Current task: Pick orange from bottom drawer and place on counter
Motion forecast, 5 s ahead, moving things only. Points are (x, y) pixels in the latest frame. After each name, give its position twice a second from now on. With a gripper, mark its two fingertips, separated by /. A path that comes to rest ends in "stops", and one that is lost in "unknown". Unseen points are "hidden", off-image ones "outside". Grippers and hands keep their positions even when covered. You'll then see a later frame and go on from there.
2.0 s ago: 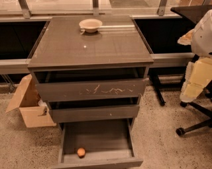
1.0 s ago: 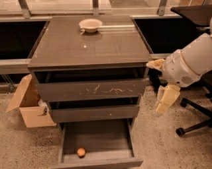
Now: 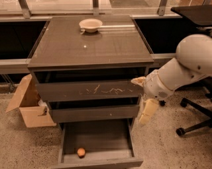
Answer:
robot gripper: (131, 81)/(141, 125) (126, 90)/(135, 132) (121, 99)/(128, 138) (116, 108)/(123, 144) (111, 113)/(117, 148) (106, 119)/(112, 152) (101, 122)/(107, 152) (96, 125)/(102, 153) (92, 126)/(98, 153) (90, 127)/(94, 154) (88, 128)/(90, 155)

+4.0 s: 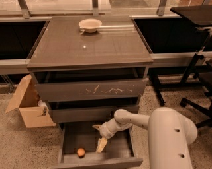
orange: (81, 152) (81, 152) (81, 152) (81, 152) (81, 152) (81, 152) (80, 150) (80, 147) (80, 148) (81, 148) (82, 149)
robot gripper: (92, 126)/(98, 153) (90, 127)/(94, 154) (88, 128)/(90, 155) (86, 129)/(86, 156) (83, 131)/(85, 159) (81, 134)/(82, 158) (80, 139)/(81, 154) (79, 142)/(80, 152) (80, 142)/(80, 155) (81, 141)/(81, 156) (81, 143)/(81, 154)

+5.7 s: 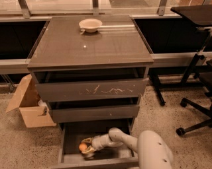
orange: (83, 147) (84, 146) (87, 146) (97, 141) (100, 145) (101, 138) (102, 131) (100, 128) (100, 124) (99, 116) (98, 101)
robot gripper: (81, 142)/(82, 152) (82, 141)/(83, 152) (85, 141)/(85, 152) (96, 135)/(95, 147) (98, 139)/(98, 152) (99, 132)/(99, 145) (100, 125)/(100, 138) (98, 121)/(99, 135) (96, 117)/(99, 132) (95, 110)/(99, 124) (93, 95)/(98, 109)

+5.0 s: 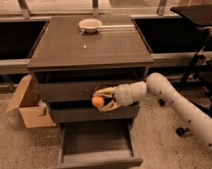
orange: (98, 101) (96, 90) (97, 81) (98, 69) (100, 57) (102, 47) (104, 40) (106, 36) (107, 36) (108, 36) (110, 35)
robot gripper: (93, 95)/(98, 109) (91, 84)/(97, 99) (91, 75)/(97, 90) (93, 62)/(99, 77) (95, 49)/(101, 66) (98, 39)/(104, 56) (100, 32)/(104, 49) (104, 29)/(104, 45) (105, 28)/(105, 44) (106, 28)/(106, 43) (109, 29)/(107, 42)

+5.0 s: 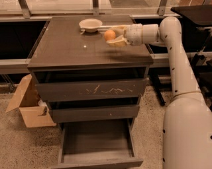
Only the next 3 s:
orange: (110, 35) (107, 37) (106, 38) (104, 37) (103, 36) (103, 36) (101, 38)
robot gripper: (109, 29)/(107, 42) (107, 32)/(103, 43) (107, 32)/(102, 43) (104, 31)/(100, 42) (104, 31)/(99, 41) (103, 31)/(99, 42) (101, 32)/(98, 43)

